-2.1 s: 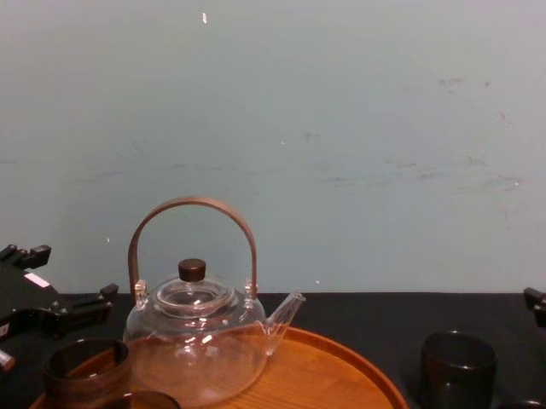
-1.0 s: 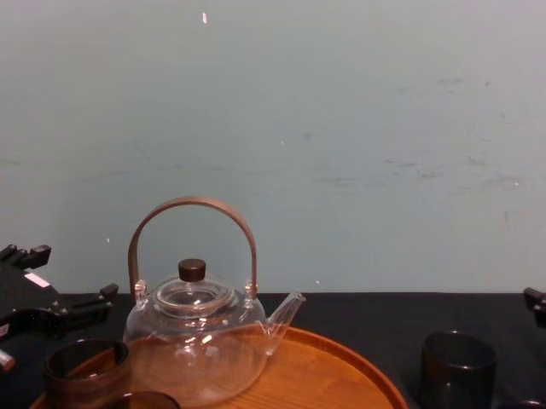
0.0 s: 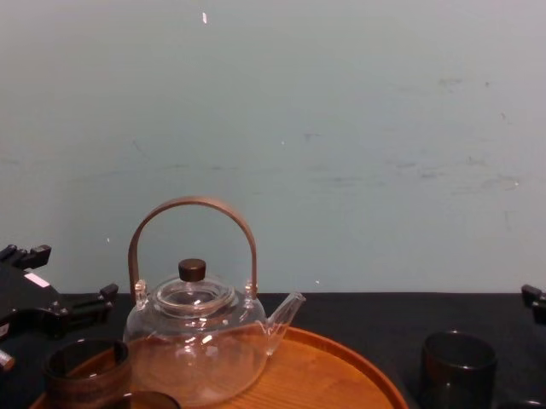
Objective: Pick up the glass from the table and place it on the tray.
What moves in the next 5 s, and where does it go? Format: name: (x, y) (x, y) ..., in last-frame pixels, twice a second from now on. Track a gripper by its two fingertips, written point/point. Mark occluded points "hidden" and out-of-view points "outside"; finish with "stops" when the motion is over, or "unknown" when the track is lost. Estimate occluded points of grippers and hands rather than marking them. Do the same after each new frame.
smoky glass cup: (522, 406) (522, 406) (522, 406) (522, 406) (522, 406) (522, 406) (522, 406) (522, 406) (522, 406) (516, 403) (486, 390)

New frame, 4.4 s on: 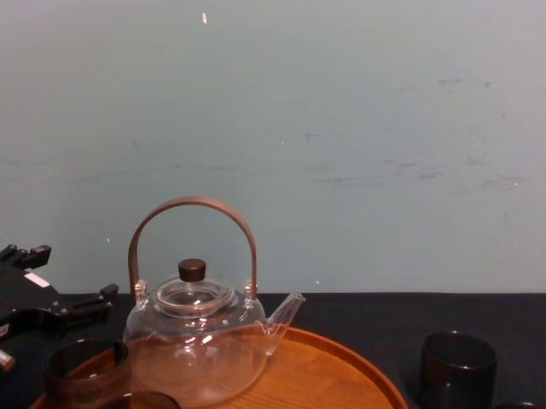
smoky glass cup: (522, 406) (492, 393) (462, 380) (371, 376) (296, 385) (273, 403) hidden hidden hidden hidden hidden
right gripper: outside outside (433, 398)/(467, 348) (341, 400)/(378, 345) (266, 407)/(305, 360) (250, 407)/(288, 404) (246, 407)/(285, 407) (246, 407)/(294, 407) (260, 407)/(305, 407) (354, 407)/(388, 400) (470, 403)/(494, 372)

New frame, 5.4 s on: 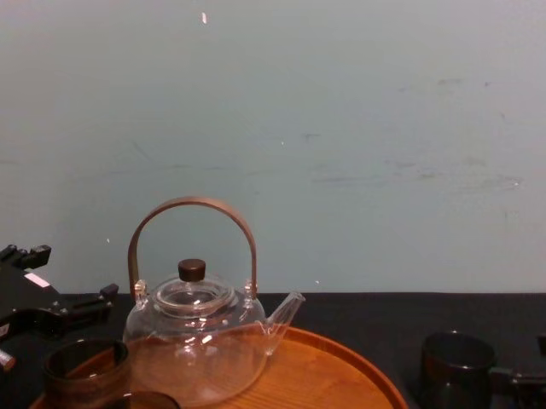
smoky glass cup: (458, 374) (458, 374) (458, 372) (456, 371) (455, 366) (459, 353) (443, 331) (396, 294) (358, 330) (328, 362) (327, 374)
right gripper: (492, 379)/(541, 344) (463, 381)/(516, 349) (444, 378)/(495, 347) (428, 375)/(478, 345) (424, 369)/(474, 339) (432, 354)/(478, 325) (418, 332)/(461, 300) (372, 298)/(411, 260) (335, 337)/(374, 295) (306, 371)/(344, 327) (302, 390)/(341, 345)

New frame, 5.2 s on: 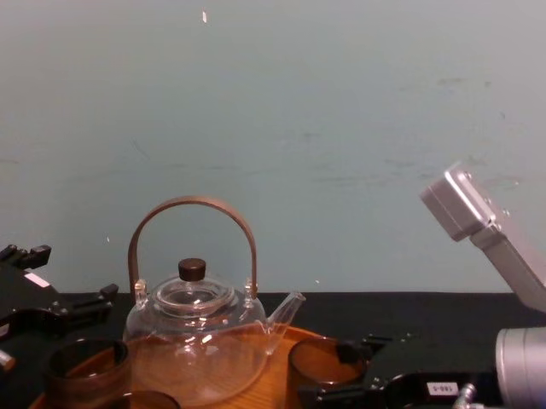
right gripper: (301, 397)/(340, 352) (301, 399)/(341, 353) (301, 401)/(342, 354) (301, 403)/(343, 355) (363, 366)/(411, 323) (425, 328)/(478, 291) (486, 291)/(544, 259) (496, 305)/(544, 275) (496, 310)/(544, 280) stops

